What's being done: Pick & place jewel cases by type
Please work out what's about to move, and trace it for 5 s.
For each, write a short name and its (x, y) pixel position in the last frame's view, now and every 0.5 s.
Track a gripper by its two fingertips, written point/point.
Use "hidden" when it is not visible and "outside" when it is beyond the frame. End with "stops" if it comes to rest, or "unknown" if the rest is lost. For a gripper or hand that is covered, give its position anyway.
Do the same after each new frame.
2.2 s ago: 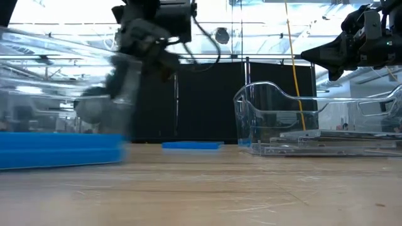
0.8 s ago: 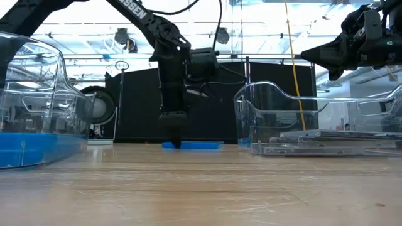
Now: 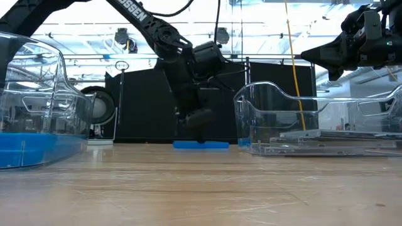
translucent blue disc case: (201, 144) (188, 144) (188, 144) (174, 149) (145, 164) (132, 187) (132, 187) (132, 187) (132, 187) (163, 195) (163, 195)
robot's left gripper: (195, 156)/(195, 156) (192, 117)/(192, 117) (189, 138)/(189, 138) (174, 150)/(174, 150) (141, 140)/(141, 139) (163, 94)/(163, 94) (131, 146)/(131, 145) (137, 142)/(136, 139) (134, 157)/(131, 146) (127, 128)/(121, 103) (129, 152)/(127, 140)

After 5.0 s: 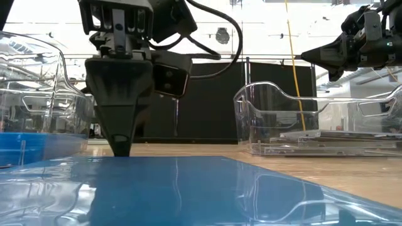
translucent blue disc case: (163, 195) (171, 196) (175, 197) (187, 195) (201, 193) (202, 193) (202, 194) (196, 195) (194, 185) (192, 147) (224, 60)
robot's left gripper: (129, 152)/(127, 140) (119, 179)/(117, 166) (112, 167)/(110, 149) (106, 154)/(105, 152) (109, 13)/(108, 12) (174, 145)/(174, 141) (179, 166)/(174, 138) (147, 158)/(140, 114) (139, 139)/(139, 101) (121, 29)/outside outside

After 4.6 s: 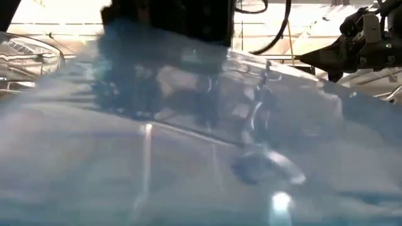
translucent blue disc case: (192, 138) (232, 41) (156, 25) (83, 12) (30, 41) (23, 61) (27, 70) (26, 73) (26, 74) (35, 74) (28, 78)
robot's left gripper: (120, 33)/outside outside (112, 12)/(111, 11) outside outside outside outside outside outside (1, 54)/outside outside

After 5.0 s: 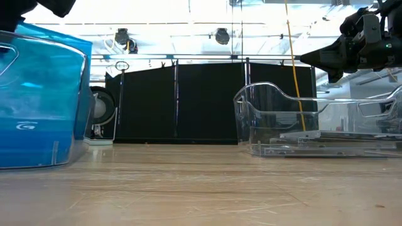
translucent blue disc case: (28, 78) (31, 78) (38, 80) (51, 81) (90, 81) (112, 68) (109, 86) (102, 113) (102, 113) (95, 97) (72, 102)
clear plastic bin: (26, 104) (28, 104) (38, 103) (54, 103) (98, 107) (107, 108) (107, 108) (107, 108) (107, 108) (112, 88) (82, 99)
blue disc case: (24, 142) (26, 142) (35, 142) (51, 142) (100, 142) (110, 143) (110, 143) (110, 143) (110, 143) (106, 117) (79, 146)
blue disc case: (24, 158) (26, 158) (35, 158) (51, 158) (97, 158) (107, 158) (107, 158) (107, 158) (107, 158) (103, 132) (77, 171)
robot's left gripper: outside (18, 61)/(27, 45) (11, 57)/(10, 23) (25, 59)/(49, 33) (76, 72)/(107, 42) (132, 6)/outside outside (143, 1)/outside (156, 86)/(173, 63) (158, 106)/(176, 88) (162, 90)/(174, 39)

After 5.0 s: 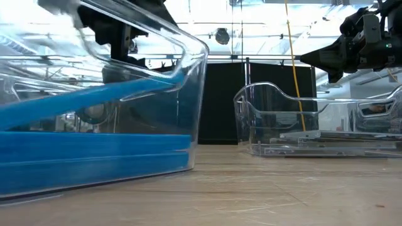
translucent blue disc case: (72, 102) (57, 94) (41, 86) (38, 85) (45, 87) (60, 86) (71, 77) (82, 69) (85, 87) (87, 97) (94, 101)
clear plastic bin: (82, 99) (59, 97) (36, 96) (31, 95) (38, 95) (49, 95) (60, 96) (81, 97) (87, 97) (92, 97) (95, 98)
blue disc case: (79, 146) (56, 146) (33, 147) (28, 148) (36, 147) (48, 147) (59, 147) (80, 149) (86, 149) (93, 148) (99, 146)
blue disc case: (77, 171) (54, 173) (31, 175) (26, 176) (33, 176) (45, 176) (56, 179) (76, 183) (82, 183) (89, 181) (93, 175)
robot's left gripper: (162, 90)/(174, 39) (158, 73)/(139, 4) (157, 88)/(135, 47) (151, 47)/(141, 20) (77, 98)/(67, 85) (86, 117)/(76, 103) (92, 104)/(83, 93) (101, 90)/(101, 90) (113, 86)/(108, 80) (120, 93)/(101, 67) (132, 103)/(126, 96)

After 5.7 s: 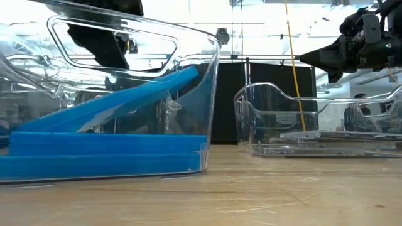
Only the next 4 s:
translucent blue disc case: (104, 105) (108, 105) (111, 105) (146, 99) (165, 98) (155, 96) (143, 90) (136, 76) (130, 80)
clear plastic bin: (97, 99) (100, 99) (103, 99) (147, 99) (168, 98) (158, 97) (148, 95) (142, 94) (140, 94)
blue disc case: (108, 144) (111, 144) (113, 144) (156, 145) (177, 146) (169, 147) (161, 148) (157, 151) (148, 155)
blue disc case: (97, 166) (100, 166) (102, 166) (150, 168) (174, 171) (164, 174) (153, 178) (144, 190) (140, 198)
robot's left gripper: (137, 84)/(130, 75) (136, 95)/(133, 89) (144, 115)/(139, 105) (138, 113)/(121, 87) (158, 104)/(151, 89) (160, 111)/(158, 98) (165, 107)/(159, 94) (163, 94)/(163, 94) (152, 42)/(152, 41)

